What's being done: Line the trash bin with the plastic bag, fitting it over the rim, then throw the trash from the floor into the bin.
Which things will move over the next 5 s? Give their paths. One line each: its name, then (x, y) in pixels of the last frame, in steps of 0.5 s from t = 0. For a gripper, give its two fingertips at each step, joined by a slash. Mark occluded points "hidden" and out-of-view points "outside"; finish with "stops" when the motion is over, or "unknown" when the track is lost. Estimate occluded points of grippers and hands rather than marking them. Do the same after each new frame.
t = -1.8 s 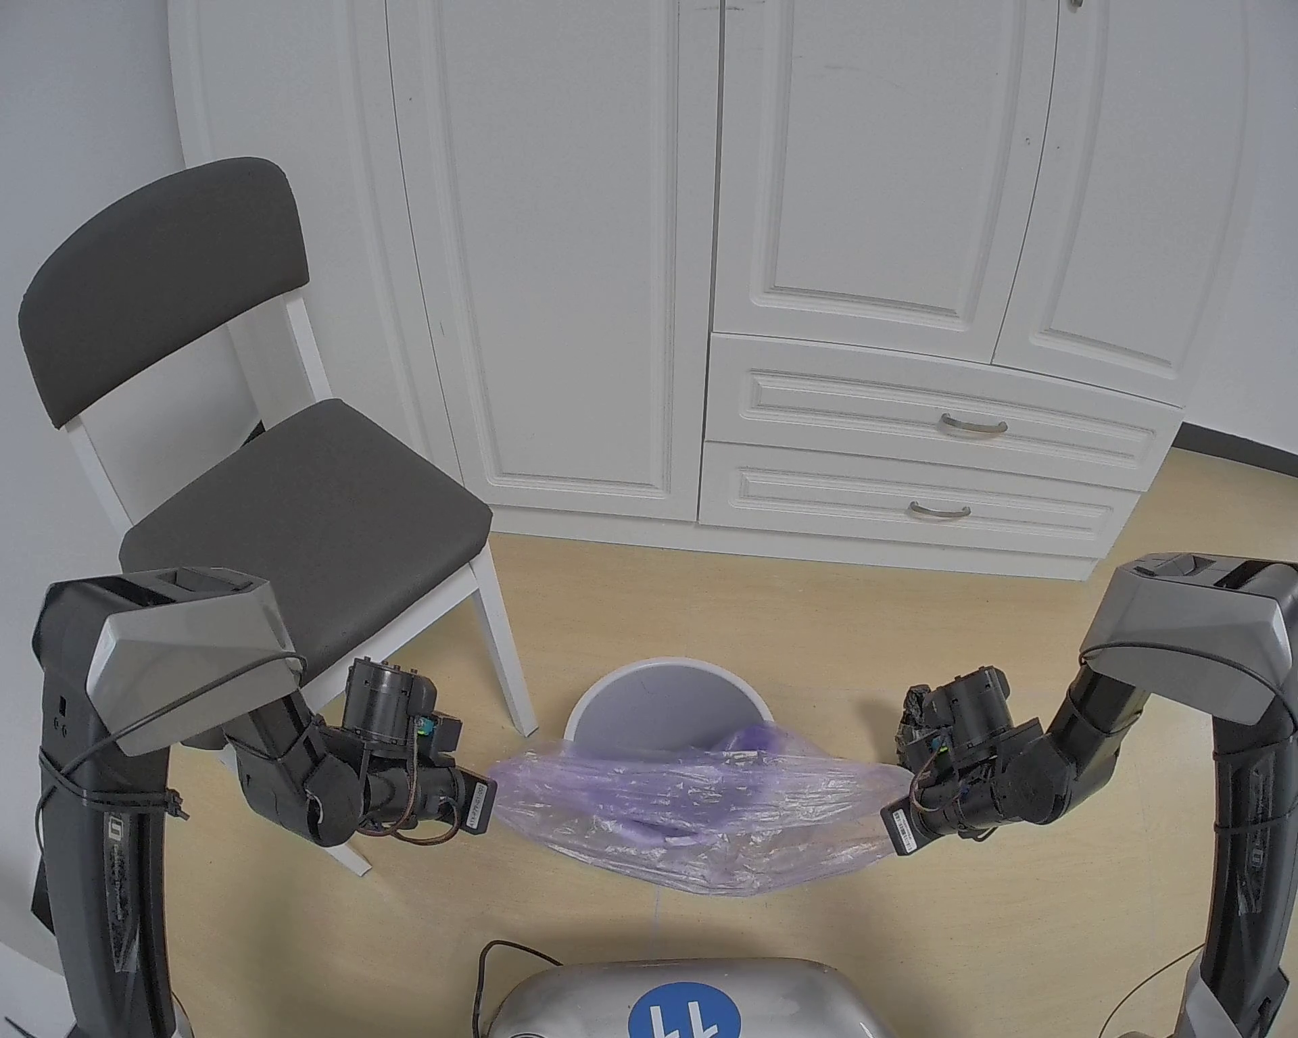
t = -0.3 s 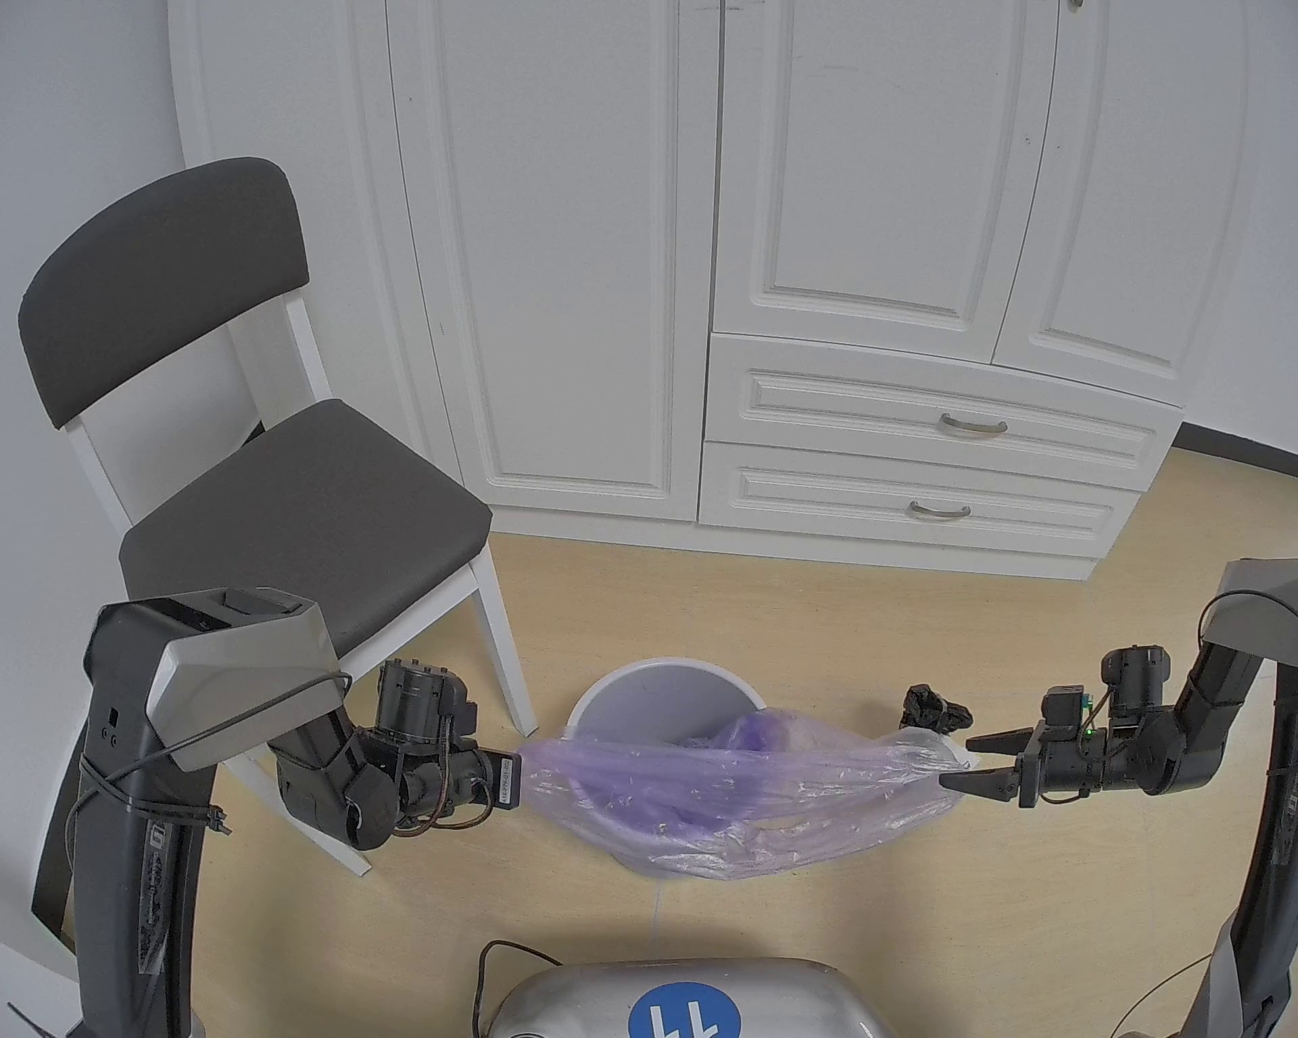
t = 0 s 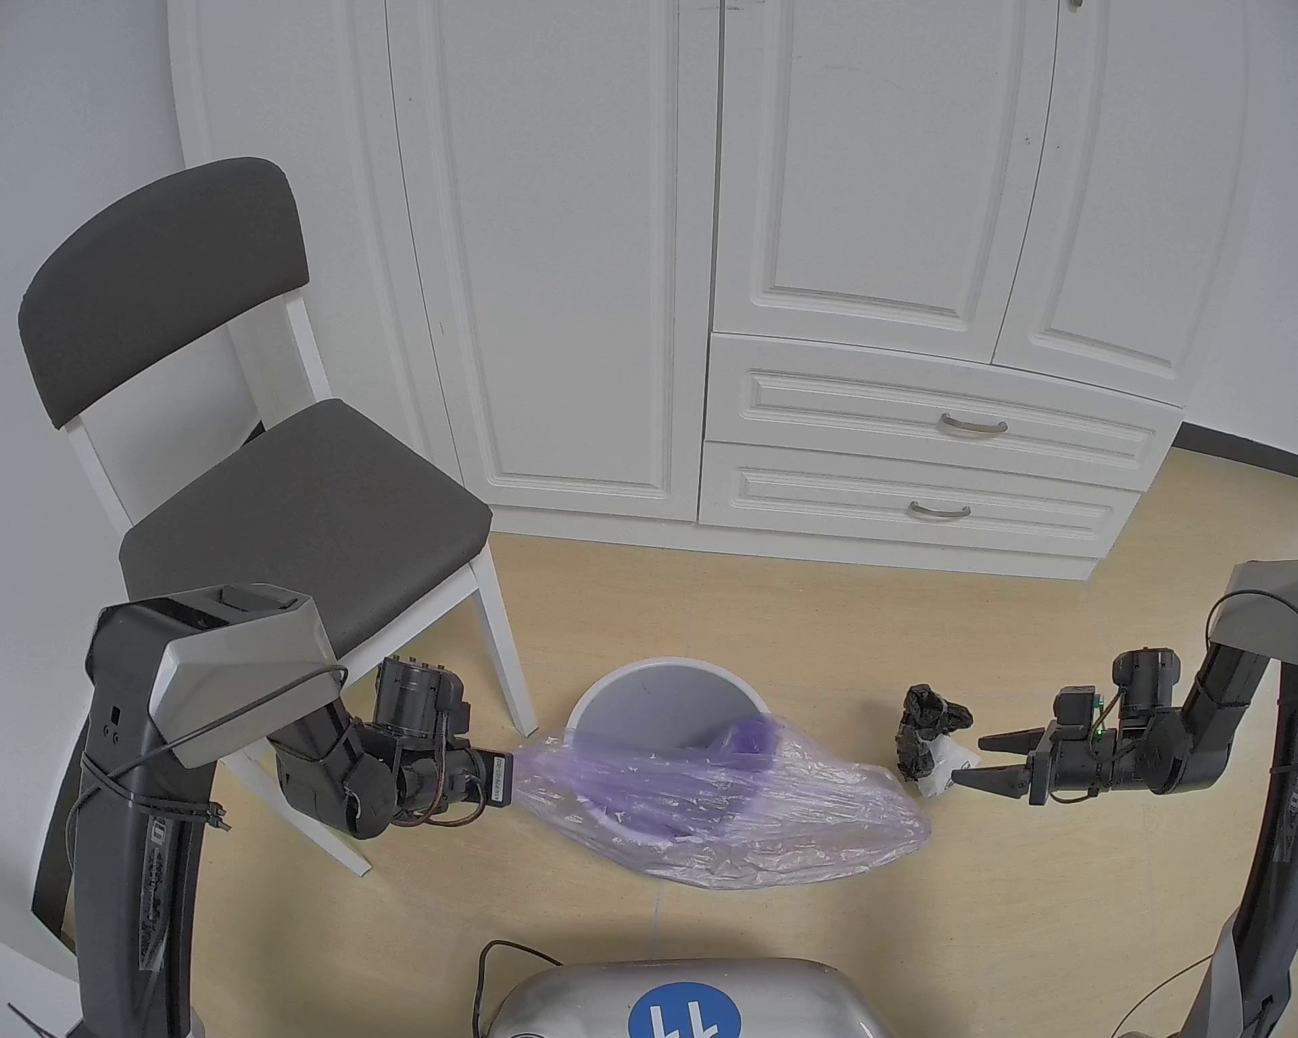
purple plastic bag: (720, 803) (714, 805) (710, 807) (704, 807) (699, 807) (694, 805) (690, 799) (685, 793) (682, 775) (679, 749) (678, 739)
robot's left gripper: (494, 762)/(498, 762) (508, 737)/(513, 738) (478, 721)/(562, 724) (476, 709)/(561, 712) (473, 708)/(558, 711) (471, 707)/(557, 710) (468, 705)/(553, 709) (468, 704)/(553, 709) (470, 689)/(555, 692) stops
robot's right gripper: (957, 777)/(982, 745) (924, 724)/(976, 693) (749, 730)/(824, 658) (685, 782)/(727, 692) (682, 815)/(718, 727) (674, 827)/(708, 741) (672, 830)/(706, 743) (701, 768)/(714, 739) (693, 642)/(696, 638) (716, 614)/(720, 611) (713, 625)/(752, 594)

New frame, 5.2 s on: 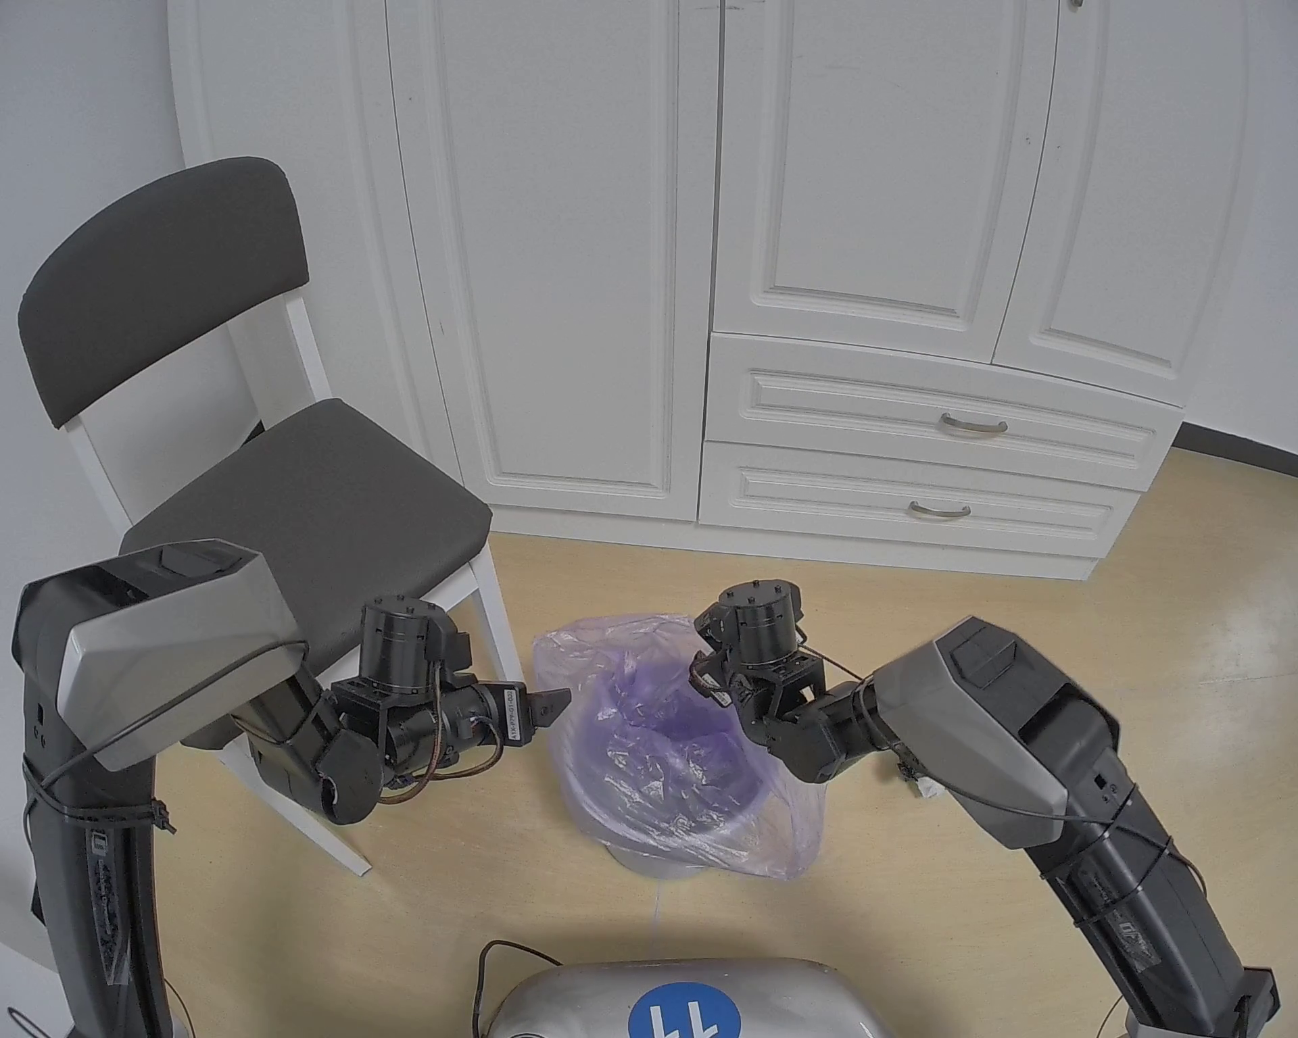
robot's left gripper: (478, 689)/(564, 692) (522, 682)/(616, 690) (557, 720)/(649, 740) (537, 759)/(626, 781) (521, 775)/(610, 798) (513, 781)/(602, 806) (512, 750)/(603, 773) (544, 665)/(635, 678) (504, 666)/(587, 674) (492, 670)/(573, 670) (478, 674)/(556, 671)
robot's right gripper: (705, 652)/(771, 596) (736, 693)/(805, 626) (722, 763)/(786, 694) (720, 703)/(785, 641) (749, 628)/(813, 573) (775, 617)/(843, 575) (728, 658)/(806, 622) (761, 732)/(843, 689) (795, 729)/(877, 692) (810, 681)/(890, 658) (794, 651)/(876, 637)

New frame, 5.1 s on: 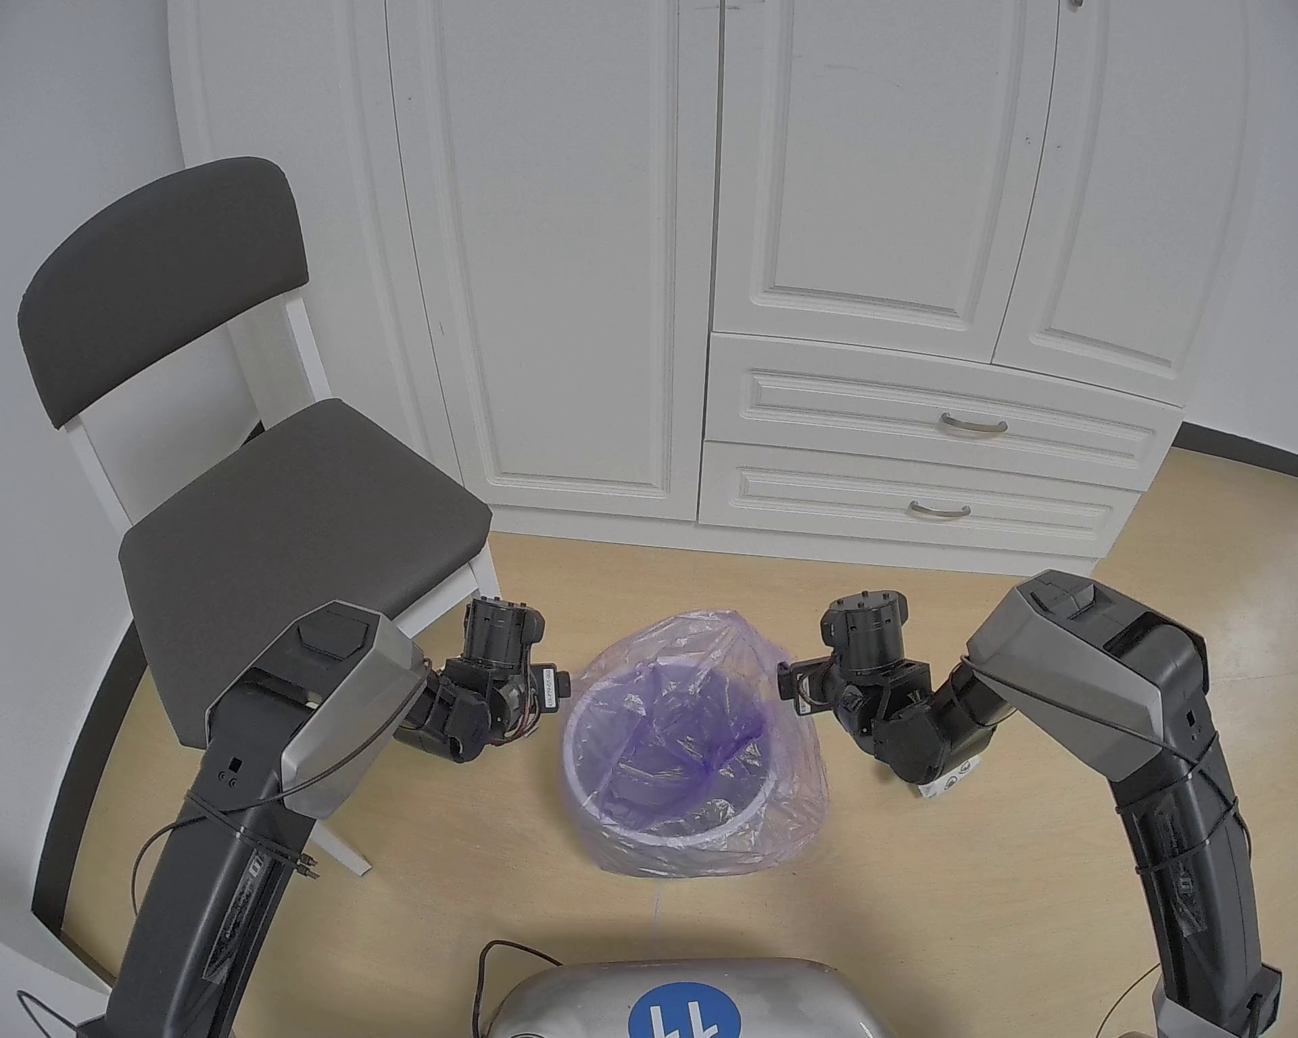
purple plastic bag: (696, 748) (694, 750) (694, 742) (692, 742) (688, 758) (688, 756) (689, 758) (689, 758) (686, 759) (680, 761) (676, 767)
robot's left gripper: (479, 676)/(556, 673) (477, 681)/(555, 677) (476, 687)/(554, 684) (471, 693)/(549, 692) (464, 702)/(543, 707) (442, 695)/(522, 700) (488, 667)/(574, 674) (547, 637)/(632, 646) (547, 662)/(629, 669) (520, 669)/(600, 669) (498, 700)/(577, 697)
robot's right gripper: (785, 666)/(867, 649) (757, 716)/(840, 684) (797, 679)/(876, 652) (800, 657)/(875, 635) (812, 709)/(883, 685) (806, 674)/(882, 655) (810, 679)/(891, 673) (825, 674)/(906, 676) (837, 675)/(916, 678) (839, 684)/(918, 685) (830, 700)/(909, 700)

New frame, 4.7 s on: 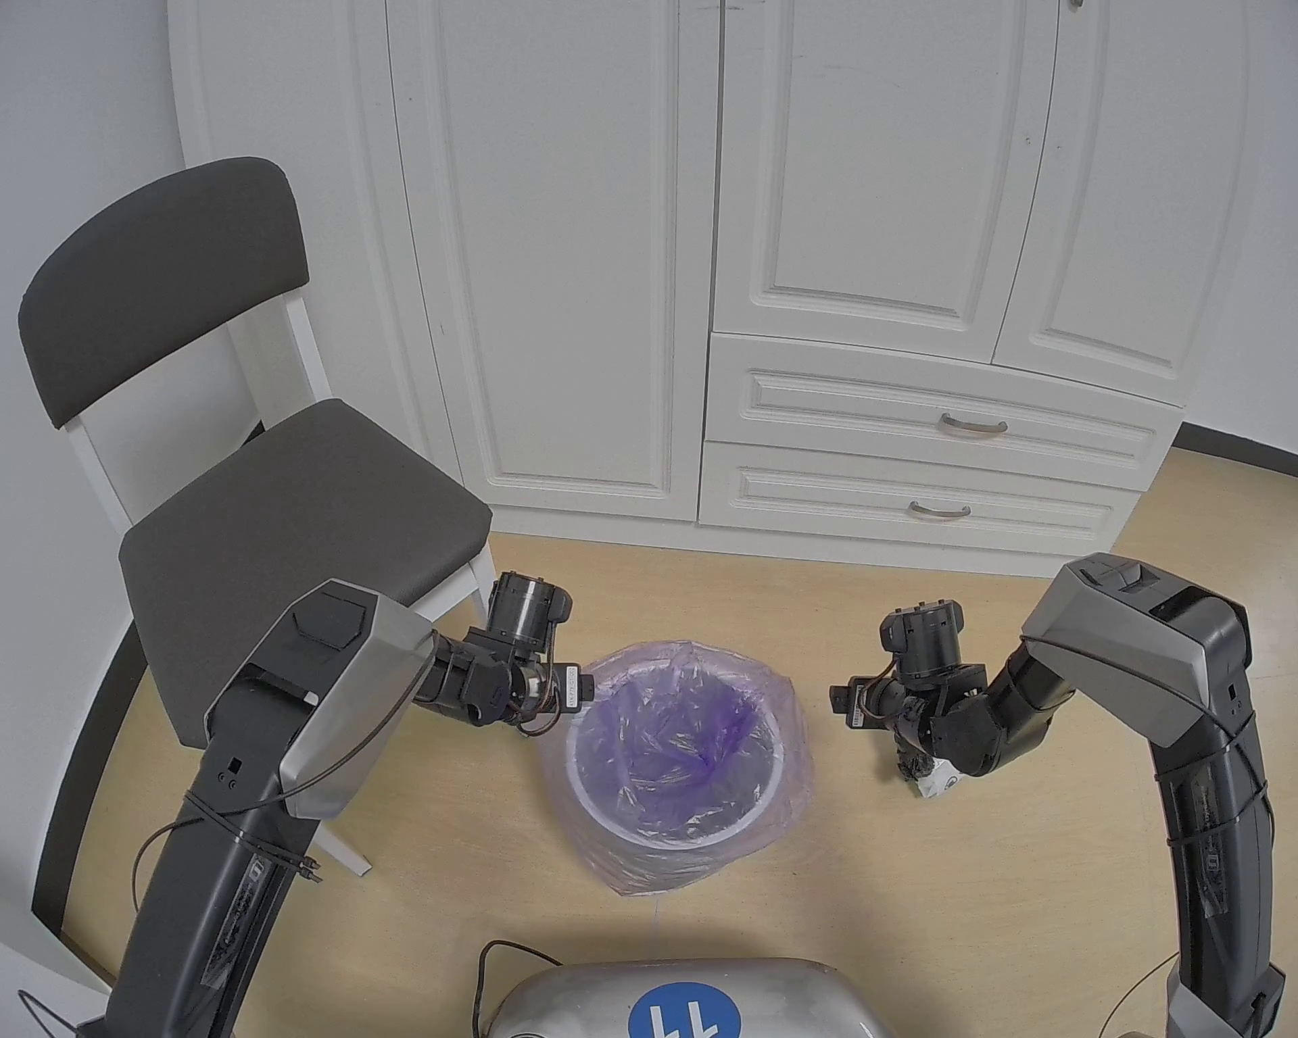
purple plastic bag: (677, 762) (675, 770) (673, 770) (672, 770) (674, 774) (678, 781) (675, 787) (667, 792) (662, 792) stops
robot's left gripper: (505, 686)/(585, 687) (502, 695)/(581, 689) (489, 707)/(569, 698) (462, 719)/(542, 716) (468, 699)/(539, 723) (492, 701)/(558, 727) (498, 720)/(563, 747) (473, 733)/(541, 762) (439, 758)/(511, 793) (433, 745)/(504, 782) (454, 696)/(517, 737)
robot's right gripper: (839, 690)/(918, 691) (816, 708)/(895, 709) (794, 742)/(873, 738) (787, 728)/(865, 725) (784, 720)/(861, 716) (782, 716)/(857, 715) (782, 721)/(858, 719) (762, 722)/(838, 713) (756, 701)/(830, 693) (804, 709)/(881, 704) (817, 699)/(896, 696)

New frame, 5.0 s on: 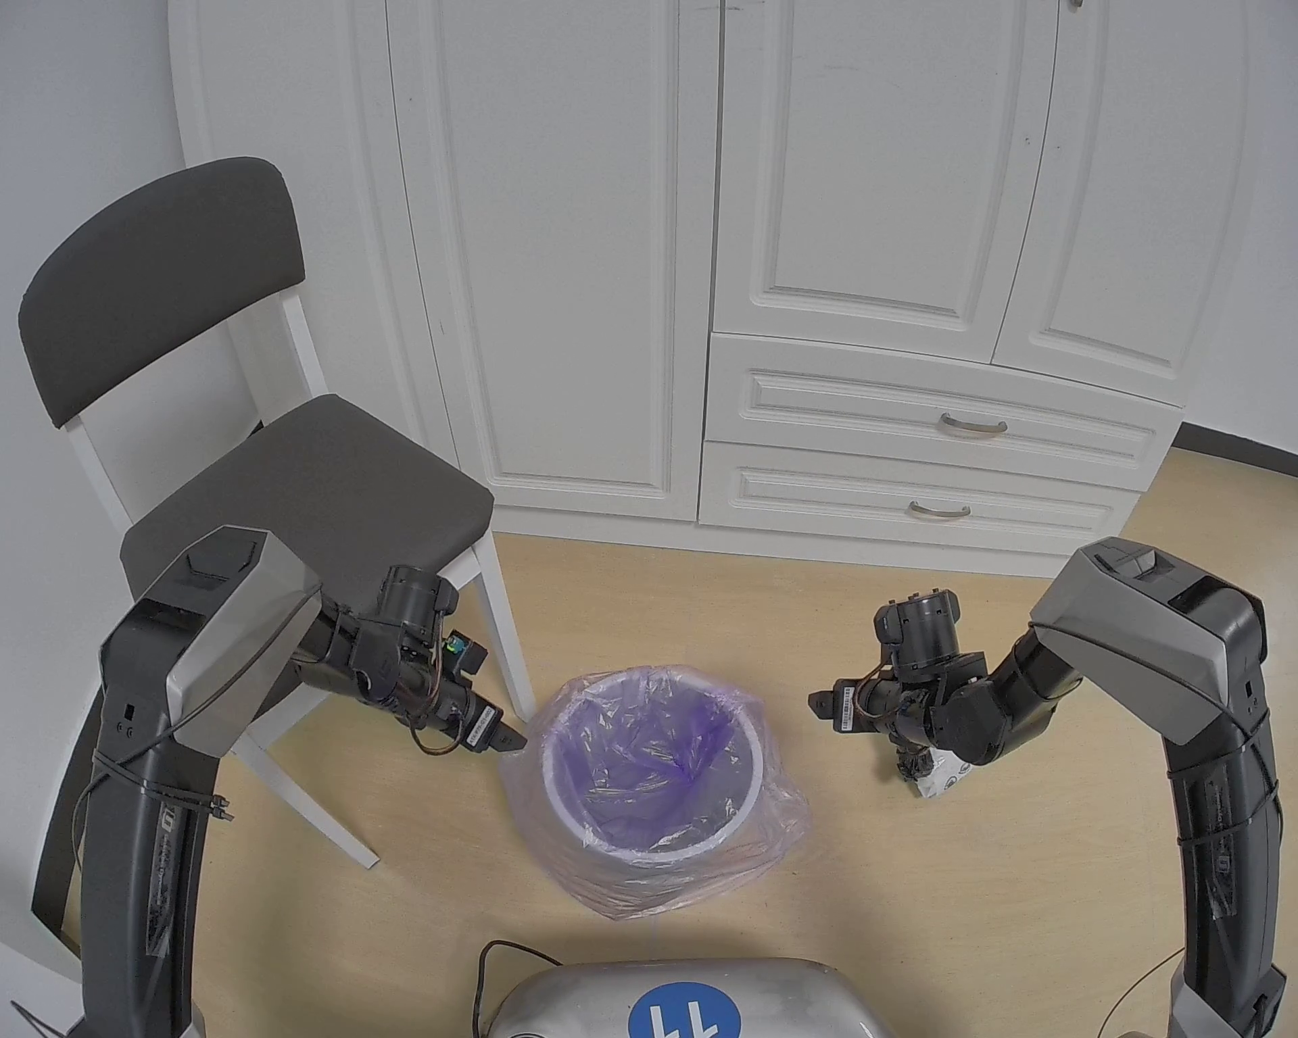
crumpled black and white trash: (933, 740) (931, 743) (933, 741) (933, 740) (933, 740) (933, 740) (933, 740) (933, 740) (930, 737) (939, 693) (924, 630)
robot's left gripper: (454, 696)/(517, 737) (469, 692)/(522, 740) (475, 729)/(529, 774) (480, 740)/(538, 789) (470, 734)/(540, 790) (415, 676)/(509, 716) (281, 614)/(366, 598) (255, 610)/(337, 593) (240, 597)/(326, 579) (248, 610)/(337, 600) (253, 600)/(349, 602)
robot's right gripper: (817, 699)/(896, 696) (803, 713)/(882, 710) (807, 710)/(885, 708) (814, 695)/(893, 694) (861, 678)/(938, 671) (908, 642)/(979, 634) (933, 676)/(998, 667) (911, 708)/(973, 697) (932, 717)/(938, 716) (951, 666)/(955, 665) (973, 588)/(977, 586)

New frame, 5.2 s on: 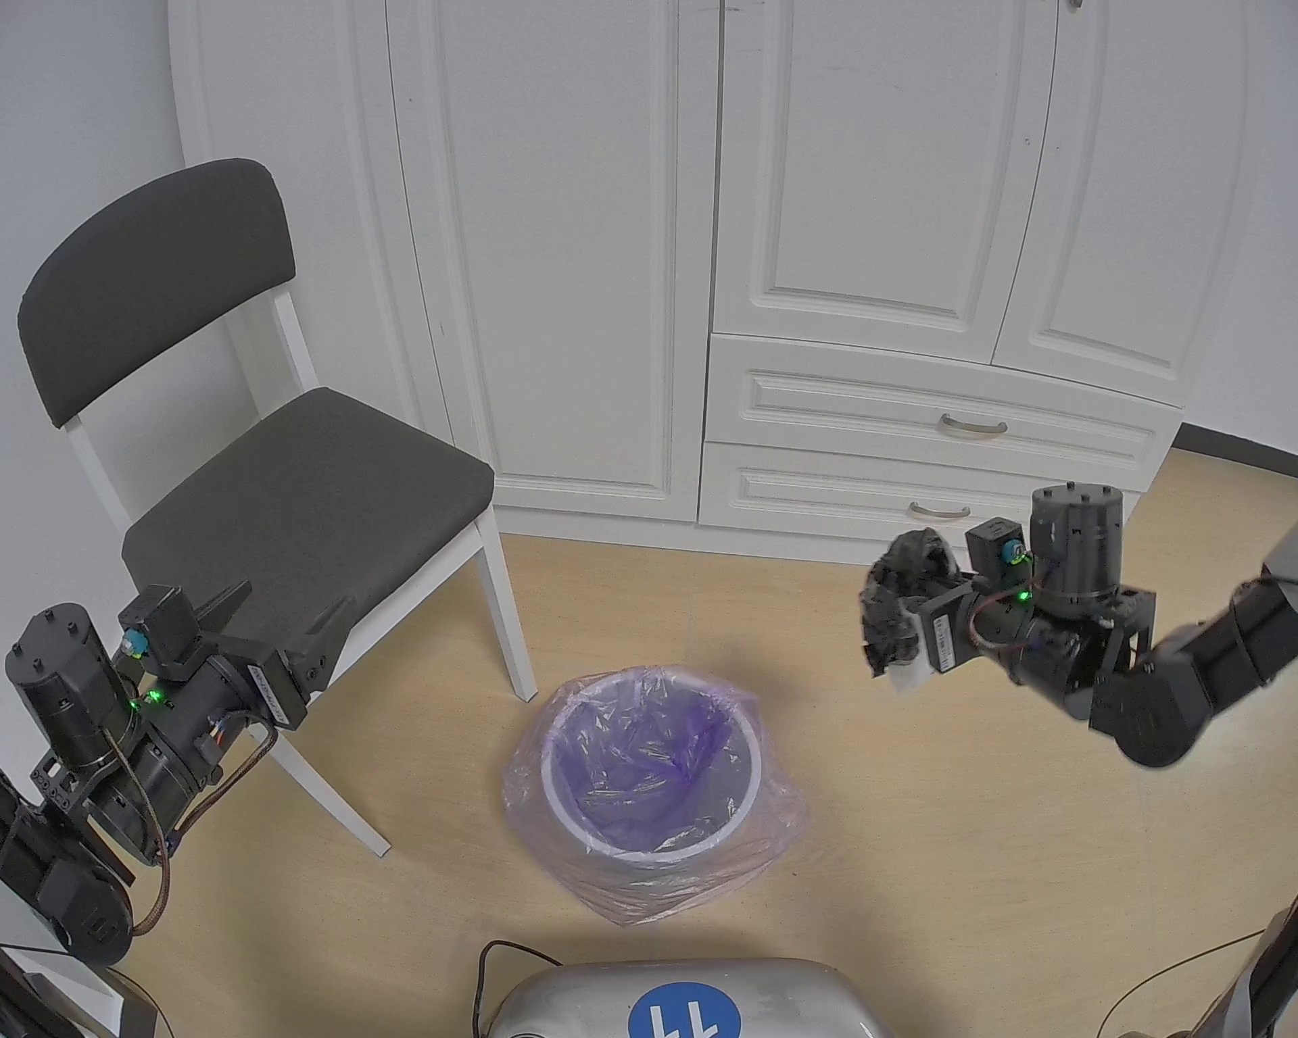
crumpled black and white trash: (909, 606) (720, 649) (609, 732) (614, 728) (620, 723) (627, 724) (640, 743) (653, 763) (655, 775) (644, 777) (638, 778)
robot's left gripper: (246, 586)/(347, 595) (224, 558)/(332, 580) (205, 545)/(312, 565) (203, 545)/(310, 565) (204, 547)/(311, 568) (208, 551)/(315, 573) (209, 552)/(316, 574) (216, 557)/(324, 580) (219, 561)/(327, 585) (220, 562)/(327, 586) (255, 600)/(365, 633)
robot's right gripper: (936, 582)/(941, 580) (751, 631)/(757, 629) (636, 700)/(642, 700) (665, 728)/(670, 729) (665, 760)/(670, 760) (652, 716)/(657, 716) (681, 755)/(686, 754) (666, 736)/(670, 736) (674, 749)/(679, 748) (632, 752)/(716, 744) (655, 744)/(744, 721)

